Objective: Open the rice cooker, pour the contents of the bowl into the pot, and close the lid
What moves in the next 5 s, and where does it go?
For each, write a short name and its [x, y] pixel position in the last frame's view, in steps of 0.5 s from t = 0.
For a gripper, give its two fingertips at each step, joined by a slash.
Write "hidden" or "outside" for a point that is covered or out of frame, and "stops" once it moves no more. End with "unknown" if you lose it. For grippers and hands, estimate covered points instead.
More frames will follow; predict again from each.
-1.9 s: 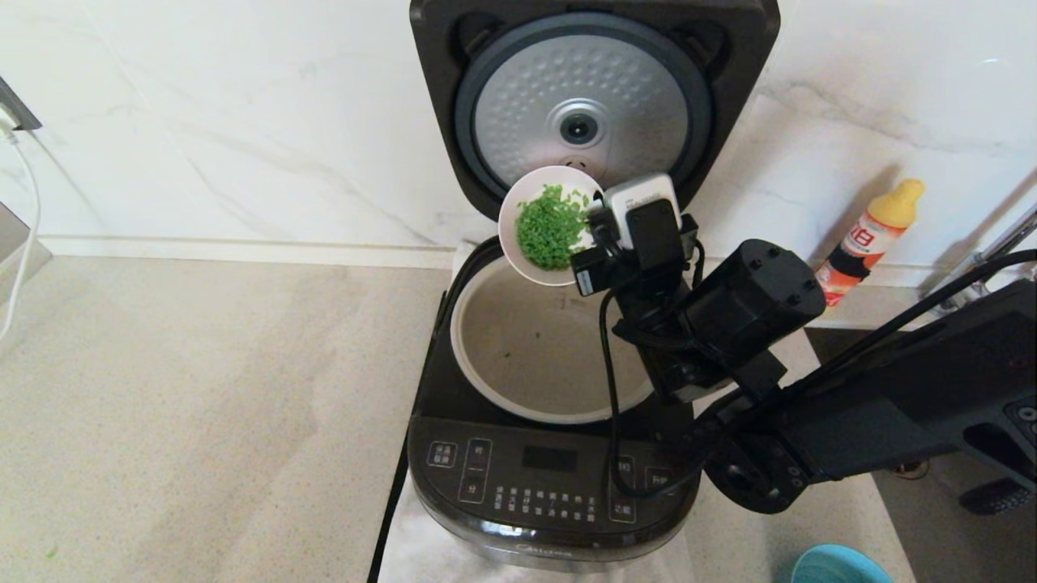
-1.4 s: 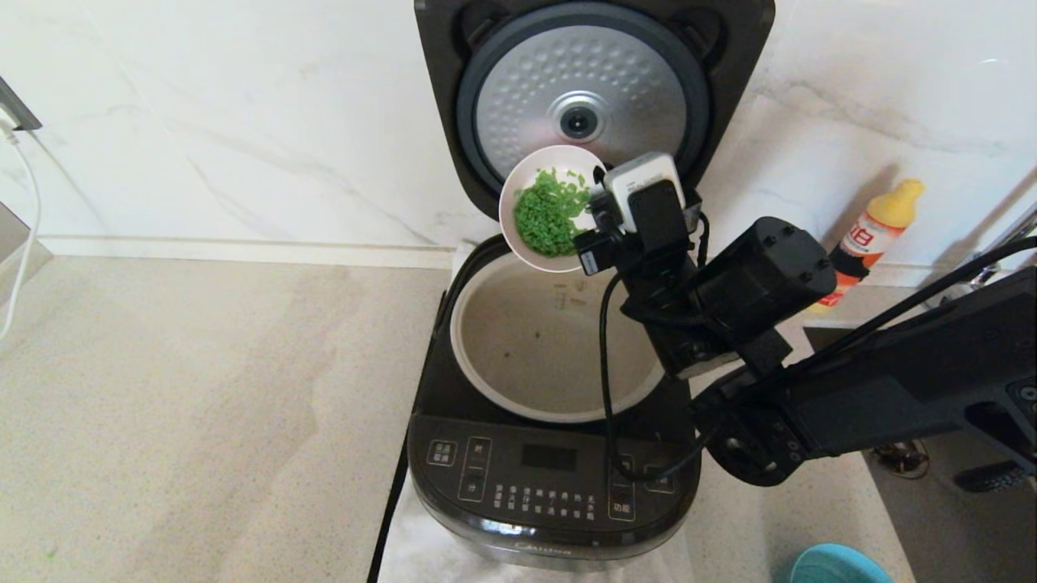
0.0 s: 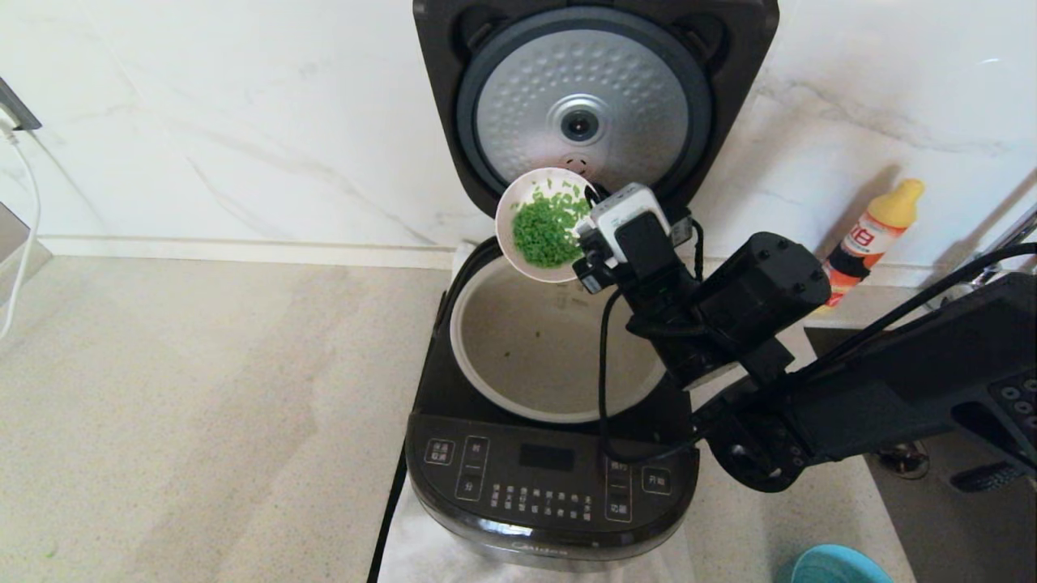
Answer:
pink bowl: [553, 225] [550, 208] [549, 220] [548, 243] [549, 212] [550, 182] [551, 158] [549, 173] [547, 189] [554, 184] [561, 159]
black robot gripper: [585, 193]/[596, 185] [585, 172]/[596, 164] [581, 183]/[592, 175] [576, 205]/[587, 197] [580, 173]/[591, 164] [584, 141]/[596, 132] [588, 116]/[599, 106] [585, 135]/[593, 125] [582, 155]/[588, 144] [588, 149]/[594, 139] [600, 123]/[608, 113]

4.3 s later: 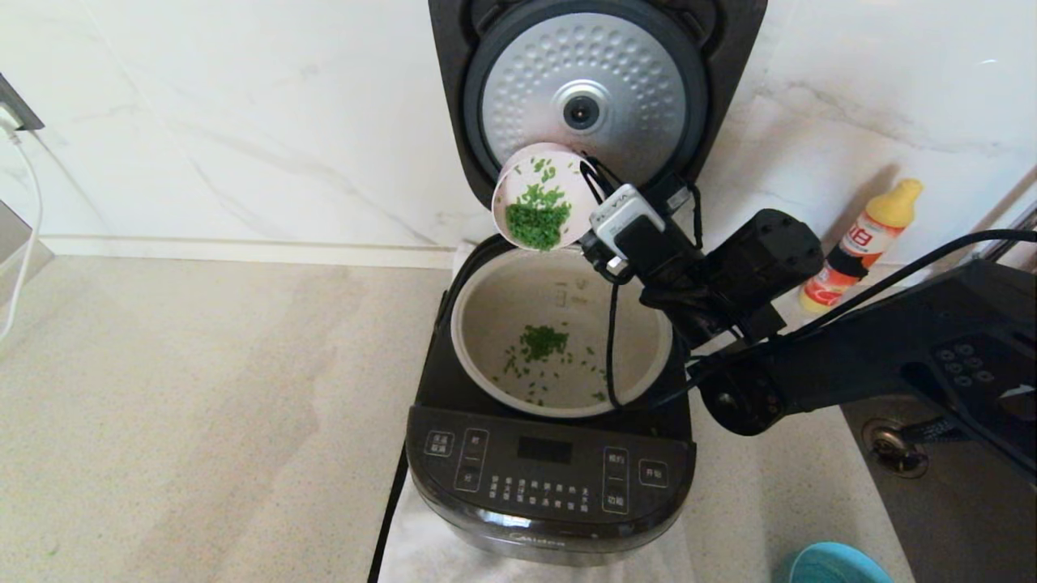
pink bowl: [546, 198] [560, 170] [561, 159] [556, 178] [550, 168] [555, 151] [559, 115] [554, 170] [551, 236] [552, 209] [552, 194]
black robot gripper: [580, 165]/[585, 154] [595, 133]/[603, 123] [600, 125]/[608, 115] [592, 147]/[600, 137] [589, 136]/[597, 126] [596, 116]/[604, 106] [608, 76]/[616, 66] [591, 137]/[599, 128] [580, 207]/[587, 198] [584, 180]/[591, 171] [586, 164]/[593, 155]

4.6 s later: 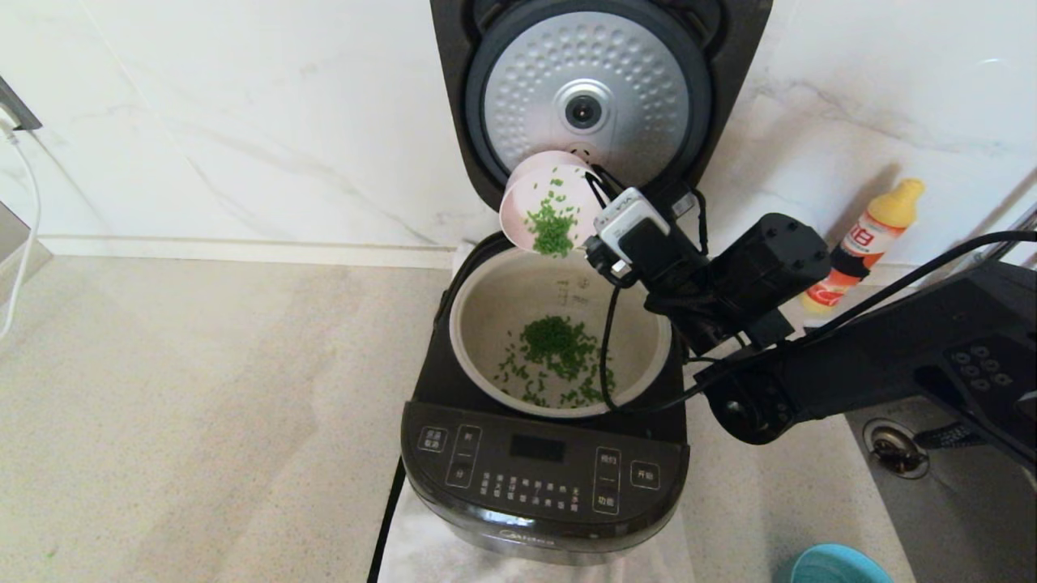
pink bowl: [553, 204] [551, 191] [550, 179] [550, 168] [553, 192] [556, 216] [559, 231] [563, 220] [578, 204] [572, 199] [566, 195]
black robot gripper: [585, 175]/[591, 165] [587, 162]/[594, 152] [588, 148]/[596, 139] [590, 138]/[598, 128] [590, 161]/[598, 152] [591, 185]/[598, 175] [591, 200]/[598, 190] [594, 191]/[602, 179] [605, 178]/[611, 163] [595, 176]/[600, 160] [585, 174]/[588, 156]

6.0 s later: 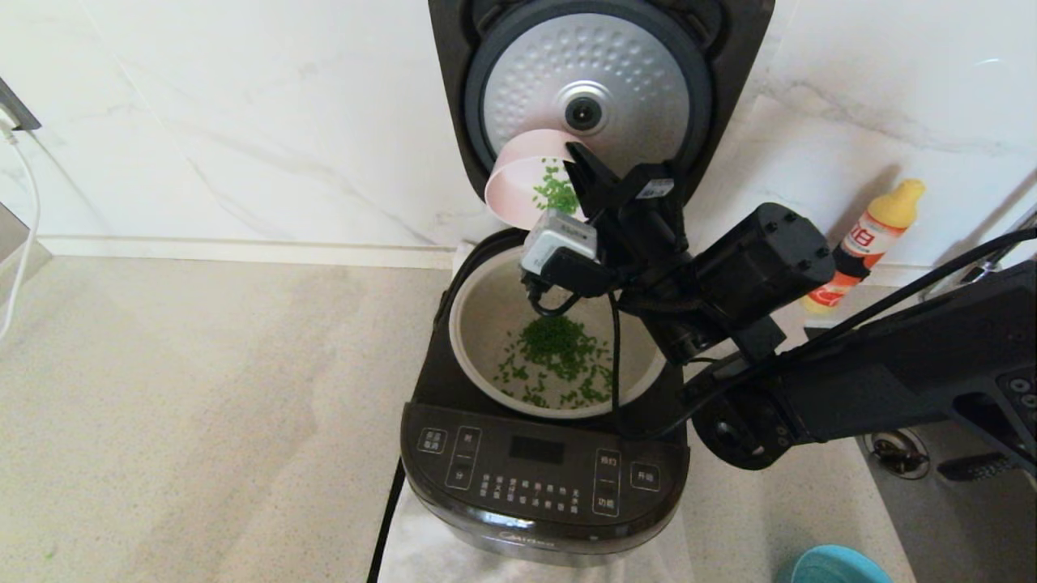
pink bowl: [541, 181] [537, 224] [534, 261] [525, 305] [515, 337] [514, 340] [527, 322] [527, 331] [527, 340] [523, 348] [516, 355]
black robot gripper: [564, 160]/[567, 142] [557, 203]/[560, 184] [557, 238]/[559, 219] [551, 282]/[552, 263] [541, 313]/[541, 291] [546, 313]/[548, 290] [565, 290]/[570, 270] [563, 300]/[568, 280] [561, 310]/[565, 289] [555, 318]/[558, 298] [545, 326]/[549, 306]

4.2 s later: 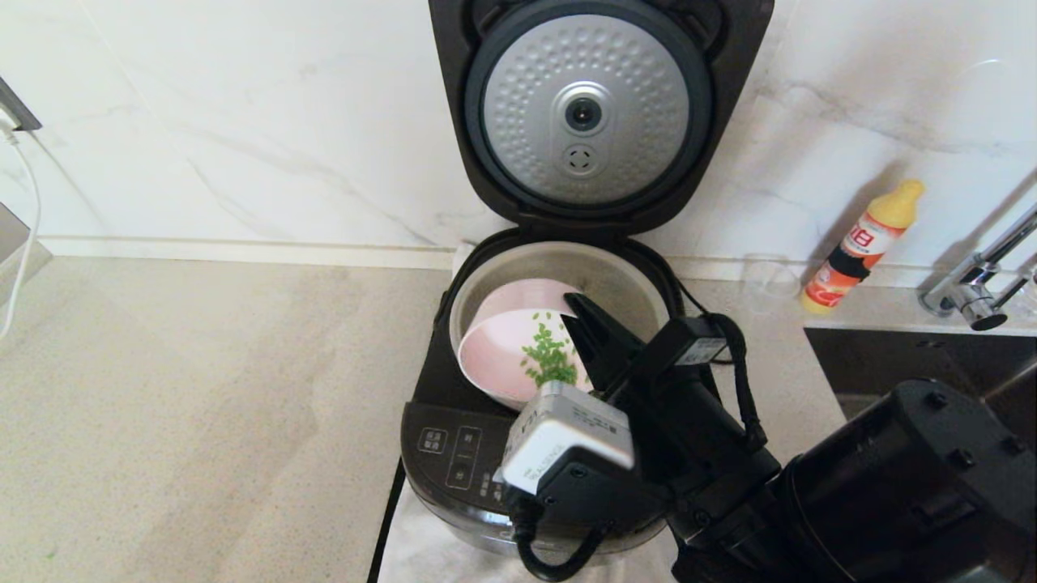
pink bowl: [527, 343] [520, 350] [514, 358] [516, 367] [534, 295] [568, 260] [554, 298] [636, 288] [715, 290] [794, 296] [835, 318]
black robot gripper: [561, 314]/[564, 293] [551, 321]/[555, 301] [541, 328]/[545, 309] [538, 351]/[542, 328] [560, 263]/[568, 246] [600, 220]/[613, 205] [596, 254]/[609, 241] [687, 230]/[703, 216] [773, 229]/[792, 215] [856, 240]/[878, 226] [894, 271]/[920, 262]

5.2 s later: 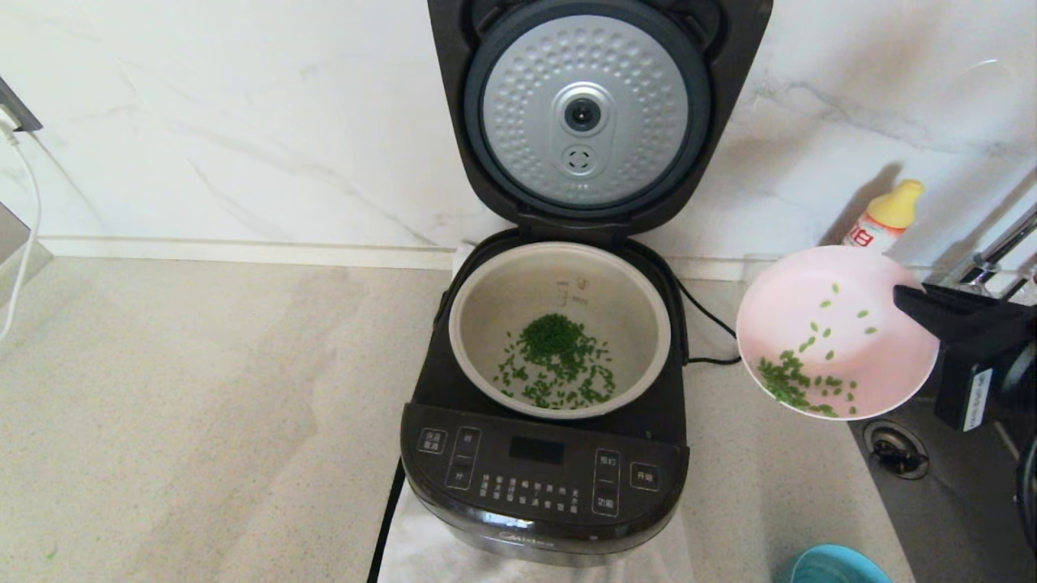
pink bowl: [838, 332] [860, 384] [875, 453] [843, 458] [813, 460] [799, 449] [786, 437] stops
black robot gripper: [894, 291]/[920, 285] [911, 363]/[936, 367] [924, 442]/[945, 450] [887, 449]/[905, 457] [853, 454]/[867, 462] [835, 450]/[848, 457] [817, 445]/[828, 452] [810, 423]/[827, 452] [878, 400]/[891, 428] [1008, 402]/[1018, 428] outside

